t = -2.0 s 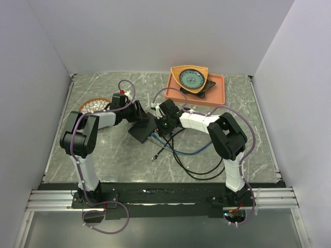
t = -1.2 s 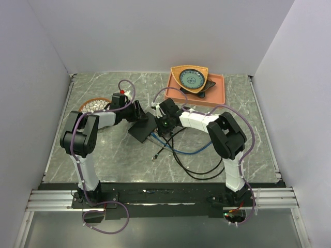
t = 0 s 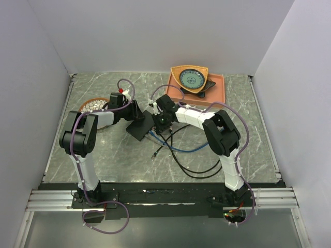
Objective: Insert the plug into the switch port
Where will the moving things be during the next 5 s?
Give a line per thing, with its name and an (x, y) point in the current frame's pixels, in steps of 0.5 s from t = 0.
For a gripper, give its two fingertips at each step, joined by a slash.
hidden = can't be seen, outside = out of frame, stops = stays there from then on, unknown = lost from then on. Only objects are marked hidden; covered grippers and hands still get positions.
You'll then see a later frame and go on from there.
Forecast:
black network cable: (190, 148) (190, 148) (190, 148) (190, 148) (190, 148) (190, 148) (190, 148) (192, 142) (193, 131) (203, 118) (227, 115)
robot's left gripper: (140, 118)/(145, 117) (141, 116)/(145, 116) (141, 115)/(146, 115) (136, 118)/(145, 117) (129, 115)/(143, 112) (127, 98)/(139, 96) (127, 99)/(139, 97) (128, 100)/(140, 98) (129, 101)/(140, 99) stops
robot's right gripper: (157, 133)/(157, 133) (156, 132)/(157, 131) (156, 131)/(156, 130) (153, 131)/(155, 130) (150, 126)/(163, 119) (160, 130)/(174, 123) (165, 134)/(177, 130) (170, 130)/(170, 130) (188, 107)/(188, 107) (224, 64)/(224, 64) (291, 63)/(291, 63)

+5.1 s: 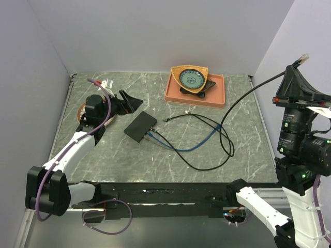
black network cable: (234, 115) (218, 127) (208, 152) (207, 152) (206, 151) (206, 150) (206, 150) (206, 150) (206, 150) (205, 149) (203, 146)
robot's left gripper: (130, 102)/(142, 100) (131, 103)/(143, 102) (139, 108)/(148, 107) (144, 109)/(152, 110) (143, 104)/(151, 109) (146, 104)/(153, 111) (146, 104)/(153, 111) (160, 107)/(165, 113) (164, 112)/(167, 116) (166, 112)/(166, 112) (161, 102)/(161, 102)
robot's right gripper: (289, 62)/(289, 62) (210, 69)/(210, 69) (170, 134)/(170, 134) (167, 129)/(167, 129) (166, 123)/(166, 123) (168, 121)/(168, 121) (168, 122)/(168, 122) (167, 123)/(167, 123) (168, 122)/(168, 122) (168, 120)/(169, 117) (163, 115)/(176, 102)

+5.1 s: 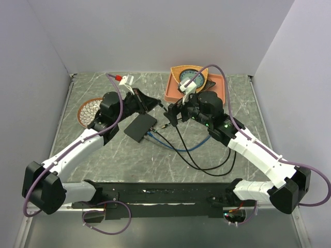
robot's left gripper: (159, 100)/(159, 100) (156, 99)/(156, 99) (156, 99)/(157, 99) (157, 99)/(157, 99) (156, 99)/(157, 99) (146, 98)/(158, 94) (131, 95)/(144, 90) (130, 100)/(143, 95) (132, 112)/(145, 107) (131, 116)/(144, 110) (134, 117)/(146, 112)
robot's right gripper: (164, 113)/(178, 101) (161, 111)/(171, 102) (157, 111)/(164, 105) (158, 108)/(161, 105) (159, 106)/(159, 106) (162, 109)/(162, 109) (167, 116)/(167, 116) (165, 120)/(166, 120) (163, 122)/(163, 122) (161, 129)/(161, 129) (161, 133)/(161, 133)

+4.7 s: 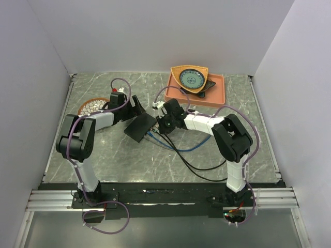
robot's left gripper: (132, 116)/(145, 111) (134, 116)/(147, 111) (135, 117)/(146, 113) (137, 117)/(145, 114) (137, 117)/(145, 114) (137, 117)/(145, 114) (137, 117)/(145, 114) (137, 117)/(145, 114) (137, 115)/(144, 113) stops

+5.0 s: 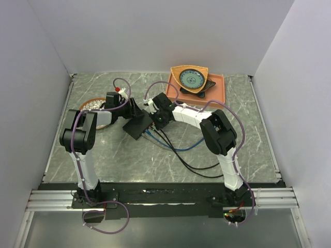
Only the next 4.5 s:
robot's left gripper: (139, 115)/(144, 114) (139, 115)/(143, 114) (139, 114)/(143, 113) (140, 113)/(143, 113) (138, 114)/(144, 113) (133, 117)/(143, 114) (123, 107)/(135, 104) (119, 102)/(131, 99) (119, 101)/(131, 98) (117, 100)/(129, 97)
robot's right gripper: (157, 129)/(157, 128) (157, 128)/(157, 128) (157, 128)/(157, 128) (156, 127)/(156, 126) (156, 127)/(156, 126) (154, 123)/(159, 119) (156, 118)/(169, 109) (161, 115)/(176, 106) (162, 117)/(176, 108) (160, 120)/(174, 110)

